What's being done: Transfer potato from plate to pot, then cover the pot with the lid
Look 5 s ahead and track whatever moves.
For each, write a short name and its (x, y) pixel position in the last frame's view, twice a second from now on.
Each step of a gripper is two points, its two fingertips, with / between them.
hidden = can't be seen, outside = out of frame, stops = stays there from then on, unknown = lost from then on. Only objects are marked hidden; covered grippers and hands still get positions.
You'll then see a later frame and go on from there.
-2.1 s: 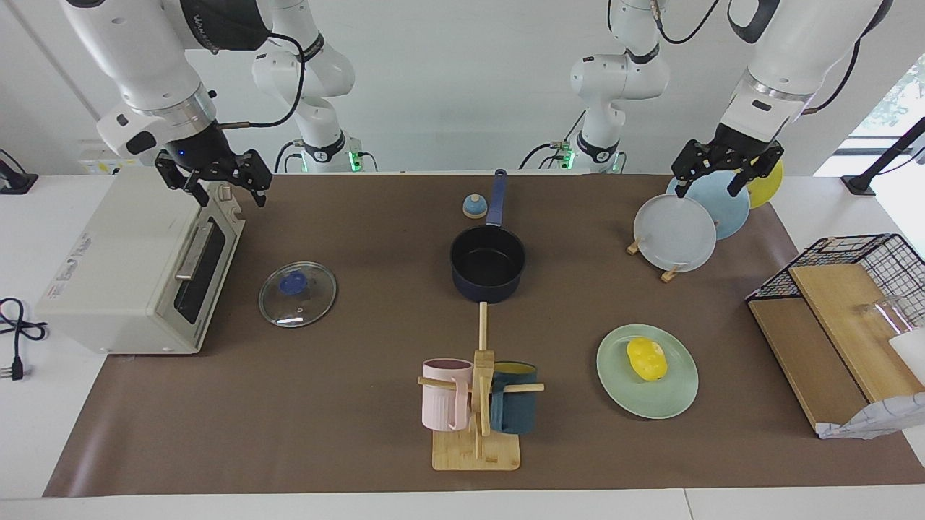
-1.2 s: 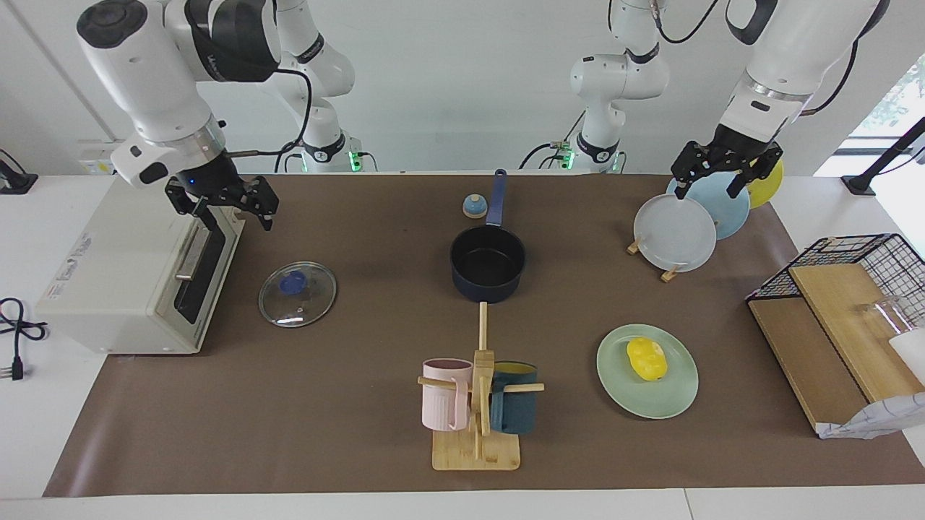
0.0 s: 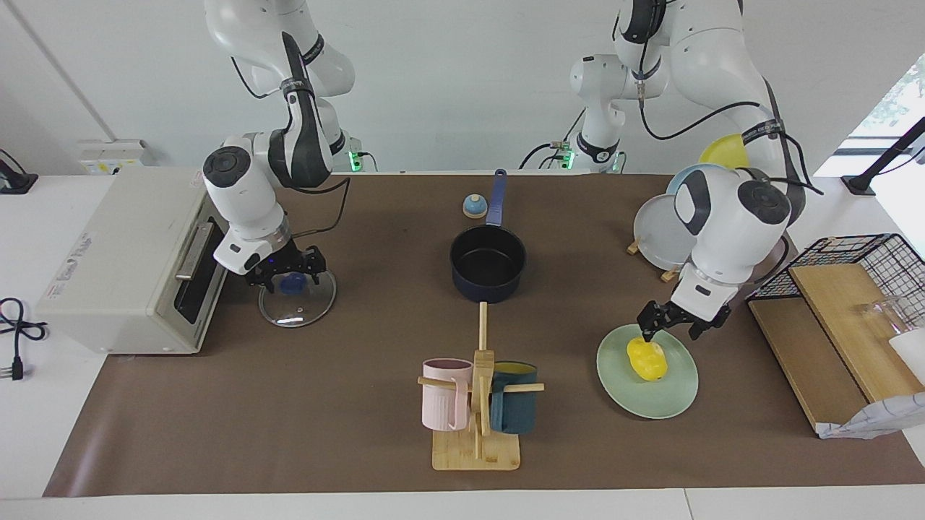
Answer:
yellow potato: (646, 358) (646, 358) (647, 359) (652, 355) (656, 343) (598, 311) (541, 279) (488, 250) (486, 253) stops
glass lid with blue knob: (298, 293) (298, 293) (298, 293) (298, 293) (298, 293) (297, 293) (297, 293) (296, 293) (293, 286) (314, 284) (321, 279)
robot's left gripper: (649, 339)/(692, 336) (636, 359)/(677, 356) (631, 358)/(671, 355) (639, 360)/(666, 357) (647, 341)/(675, 338) (560, 253)/(589, 249) (484, 240)/(510, 237) (474, 251)/(499, 249) (471, 252)/(495, 250) stops
robot's right gripper: (274, 290)/(315, 282) (271, 286)/(311, 279) (269, 287)/(309, 279) (272, 285)/(311, 277) (274, 286)/(311, 278) (274, 287)/(310, 280) (279, 288)/(308, 282) (278, 286)/(306, 281) (275, 278)/(305, 272) (296, 275)/(327, 269) (302, 269)/(333, 263)

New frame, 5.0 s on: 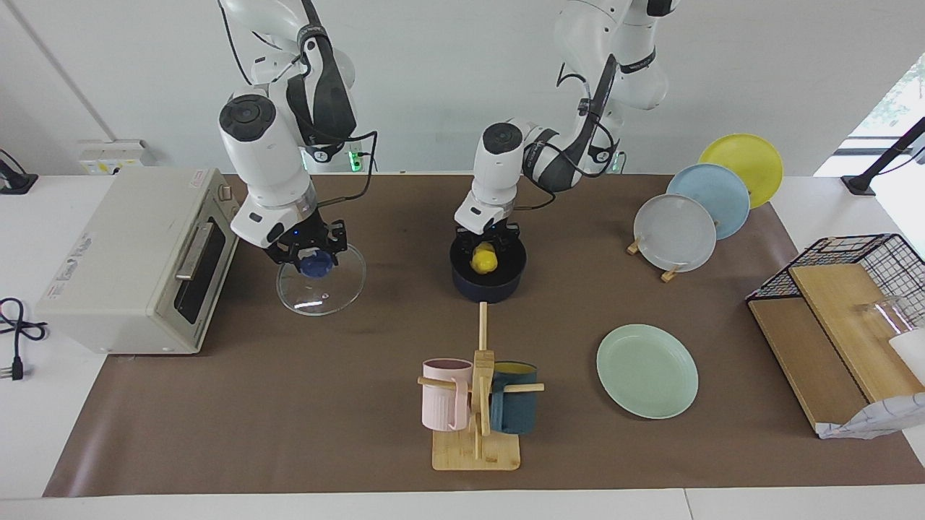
glass lid with blue knob: (321, 279) (332, 279) (357, 276) (410, 267) (471, 256) (488, 256) stops
robot's left gripper: (470, 258)/(494, 256) (465, 257)/(499, 255) (504, 243)/(545, 239) (632, 204)/(679, 202) (702, 181)/(751, 181) (699, 174)/(748, 174) (691, 189)/(739, 190) (694, 195)/(743, 194) (697, 197)/(746, 196) (697, 201)/(745, 200) (690, 207)/(738, 205)
robot's right gripper: (302, 269)/(333, 263) (313, 269)/(345, 263) (333, 267)/(365, 262) (411, 249)/(442, 245) (459, 247)/(488, 244) (475, 247)/(503, 245) stops

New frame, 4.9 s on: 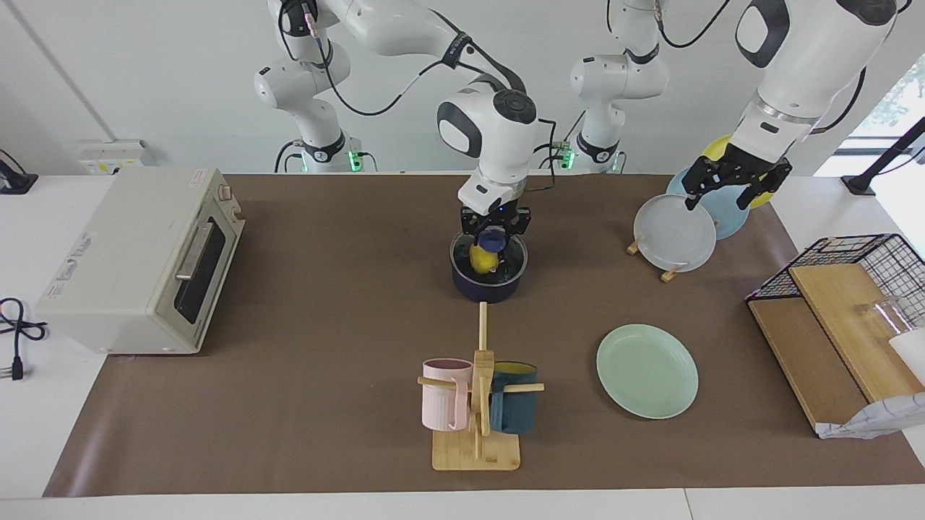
robot's left gripper: (693, 207)/(741, 205) (683, 202)/(731, 201) stops
robot's right gripper: (476, 244)/(504, 245) (471, 242)/(510, 242) (463, 239)/(504, 240) (390, 238)/(437, 240) (297, 232)/(348, 237) (266, 227)/(317, 232) (231, 228)/(283, 230) (219, 214)/(271, 217) stops

